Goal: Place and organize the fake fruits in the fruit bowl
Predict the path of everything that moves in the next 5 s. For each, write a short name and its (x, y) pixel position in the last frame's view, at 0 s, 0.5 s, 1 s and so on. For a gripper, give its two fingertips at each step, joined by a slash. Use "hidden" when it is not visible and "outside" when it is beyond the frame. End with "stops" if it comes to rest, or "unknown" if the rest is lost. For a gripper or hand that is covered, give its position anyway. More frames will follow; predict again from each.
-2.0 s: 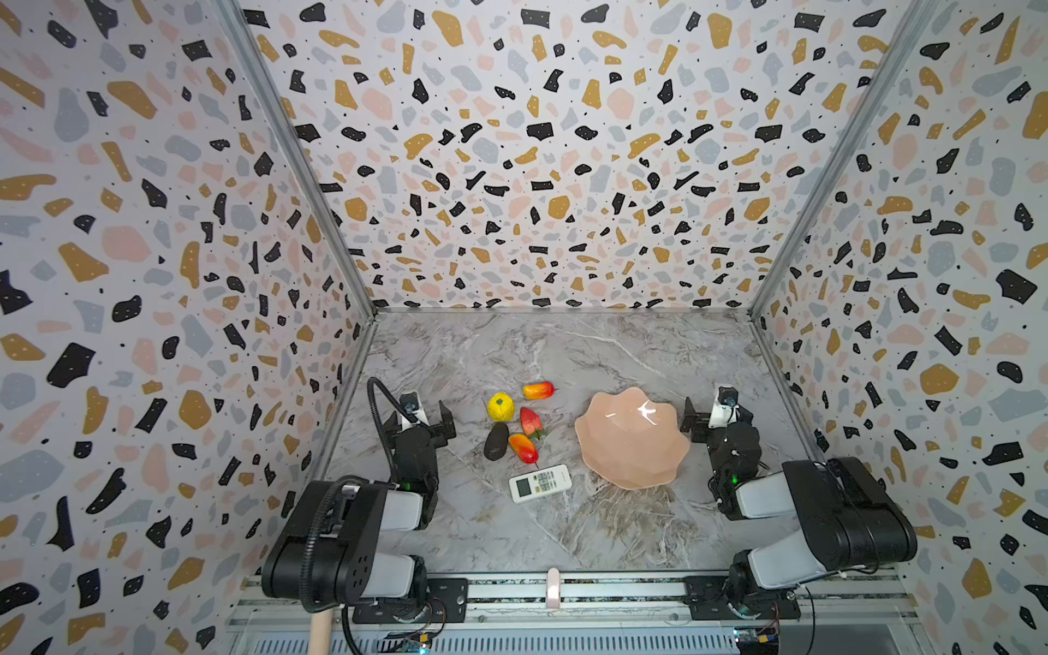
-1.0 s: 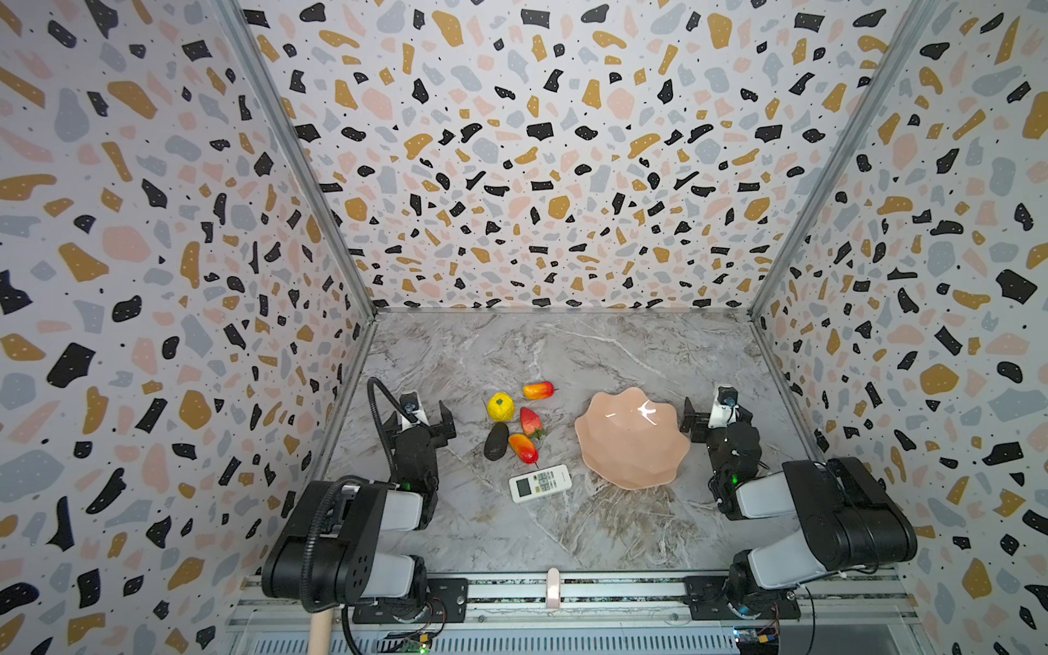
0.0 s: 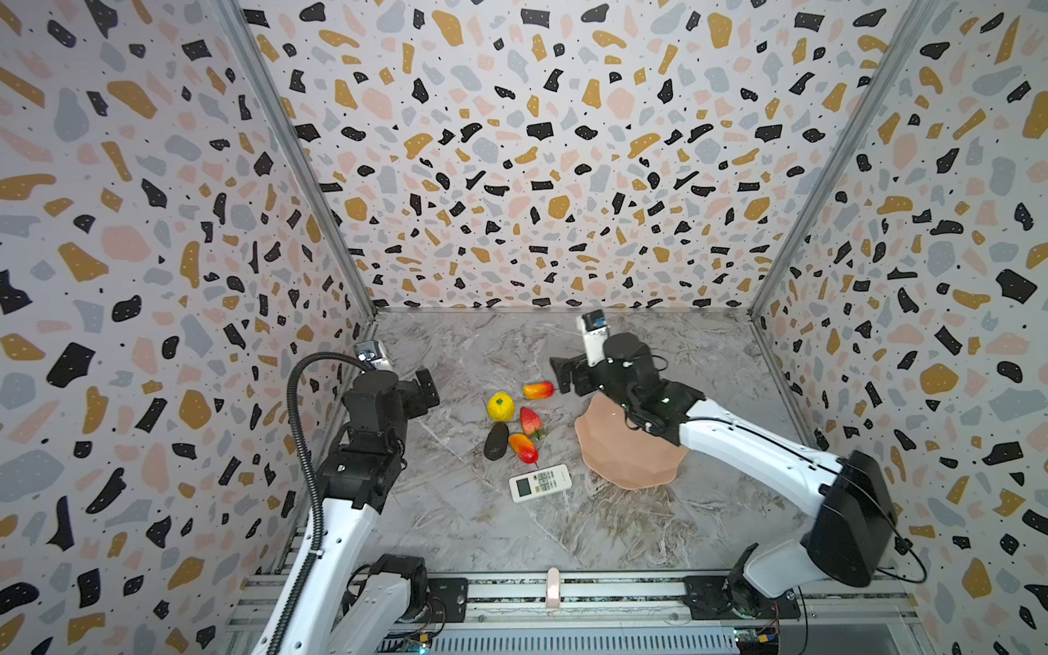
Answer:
dark avocado: (496, 440) (496, 440) (496, 440) (496, 440) (495, 439) (493, 432) hidden (635, 442) (636, 442) (637, 440) hidden
left gripper: (380, 377)/(426, 368) (399, 399)/(438, 394) (401, 404)/(439, 400) stops
right gripper: (552, 360)/(589, 350) (490, 421)/(517, 405) (479, 441)/(507, 427) (474, 446)/(506, 433) (478, 448)/(503, 434) (475, 437)/(499, 426) (621, 408)/(644, 398) (621, 449)/(645, 437) (611, 442)/(638, 430) (581, 423)/(612, 409) (515, 452)/(543, 435)

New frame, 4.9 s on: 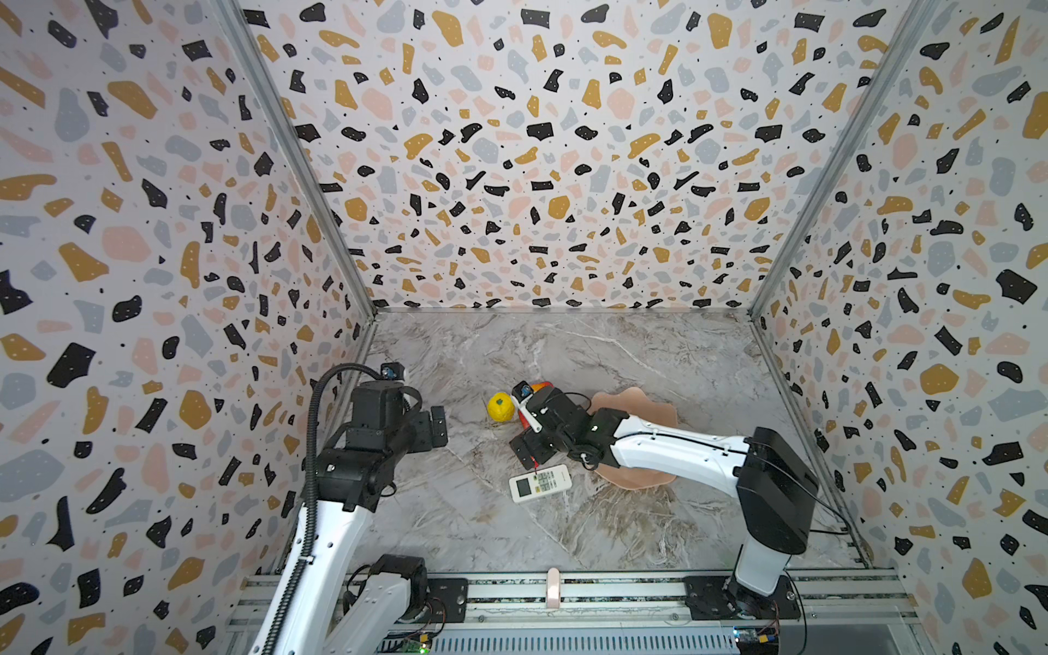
red-orange mango: (527, 450) (527, 450) (527, 450) (518, 448) (563, 429) (614, 433) (614, 442) stops
right gripper: (514, 450)/(544, 434) (515, 455)/(542, 439) (518, 460)/(540, 445) (511, 458)/(530, 442) (557, 442)/(577, 426) (609, 446)/(627, 430) (607, 453)/(626, 438) (601, 456)/(626, 441) (580, 437)/(610, 422) (536, 433)/(565, 416) (511, 432)/(542, 414)

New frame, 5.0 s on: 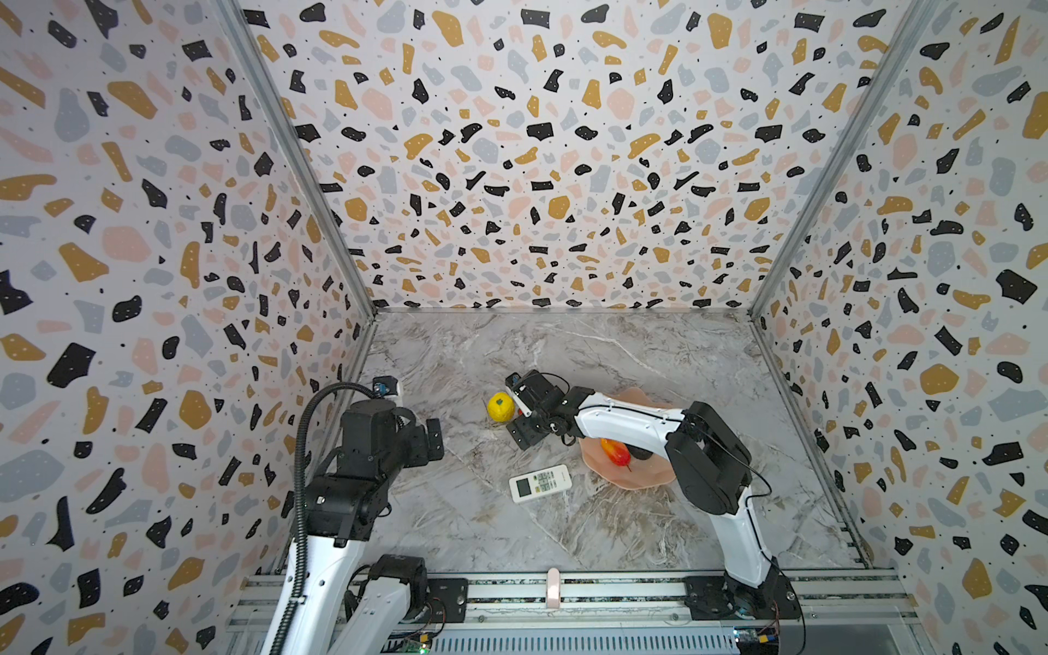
red-orange mango: hidden hidden (539, 390) (539, 390) (539, 390) (539, 390) (539, 390) hidden hidden hidden (580, 378)
right gripper: (511, 432)/(542, 414) (520, 426)/(540, 411) (539, 415)/(559, 400) (635, 423)/(655, 412) (643, 432)/(663, 419) (639, 434)/(666, 419) (570, 411)/(594, 392) (524, 396)/(547, 377) (532, 395)/(548, 379) (539, 394)/(554, 379) (563, 388)/(579, 373)

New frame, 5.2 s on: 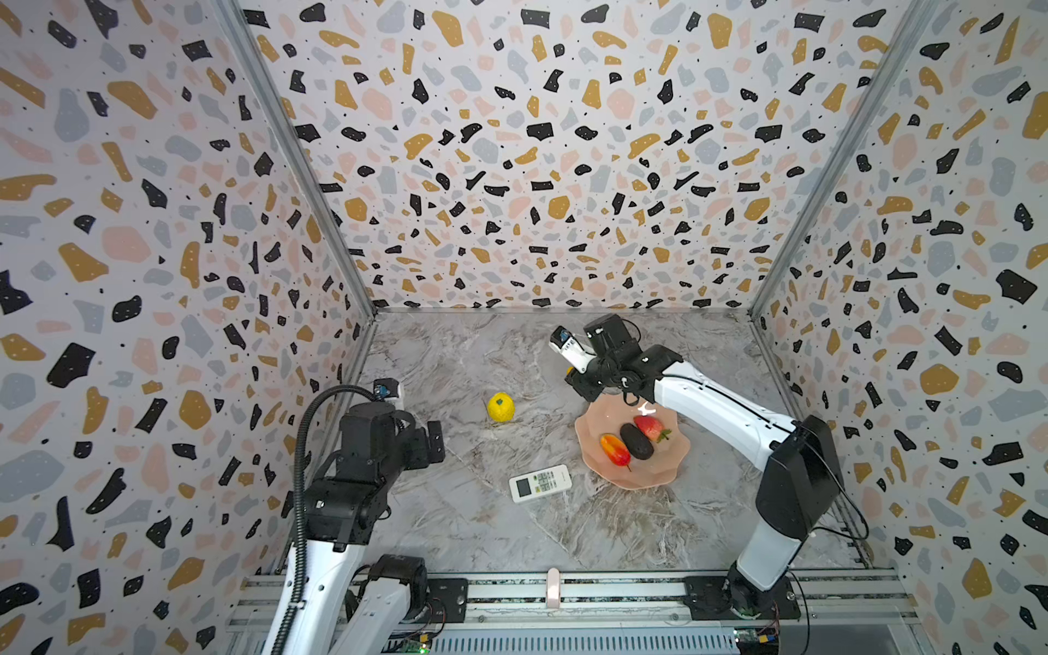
red-orange mango: (580, 378) (607, 423) stops
yellow apple: (501, 406) (501, 406) (501, 406) (501, 406) (501, 406) (501, 406) (501, 406) (501, 408) (506, 392) (571, 410) (636, 463)
right gripper: (571, 386)/(588, 372) (597, 431)/(615, 416) (595, 427)/(616, 412) (590, 423)/(616, 405) (516, 408)/(540, 389) (484, 411)/(513, 394) (486, 408)/(512, 396) (488, 406)/(514, 396) (494, 389)/(519, 379) (559, 406)/(585, 397) (626, 456)/(650, 450)

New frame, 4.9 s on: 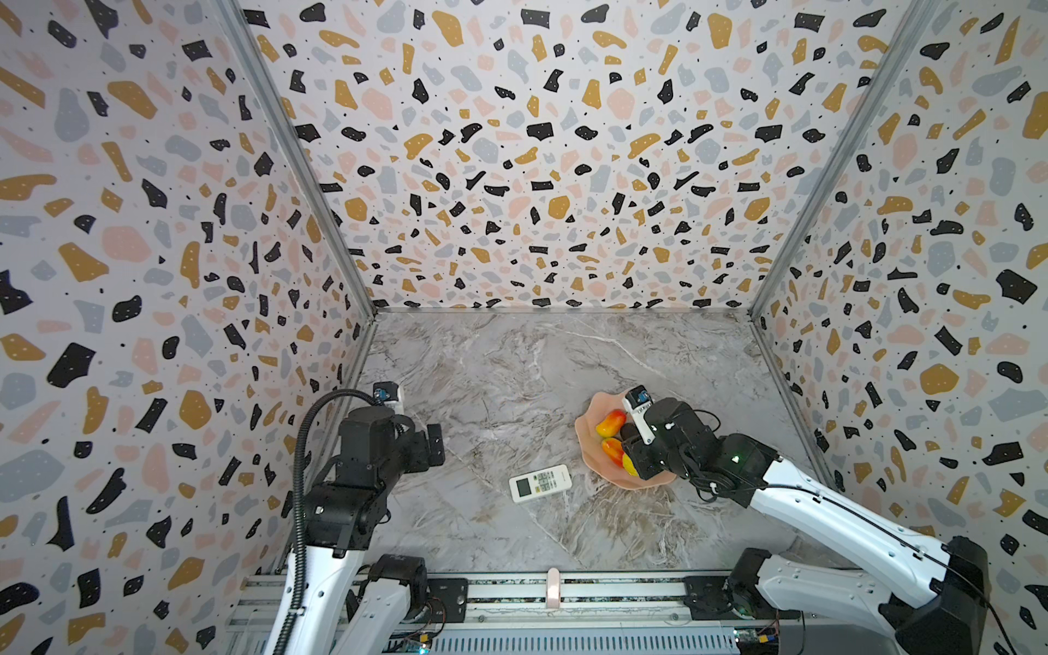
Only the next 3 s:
left gripper: (399, 426)/(437, 424) (399, 426)/(437, 424) (399, 426)/(437, 424) (398, 422)/(436, 420) (370, 376)/(425, 366) (374, 413)/(423, 397) (383, 419)/(431, 404)
right gripper: (627, 457)/(652, 450) (617, 454)/(642, 445) (612, 448)/(646, 440) (614, 433)/(653, 424) (687, 395)/(746, 402) (705, 402)/(758, 410) (697, 393)/(748, 401)

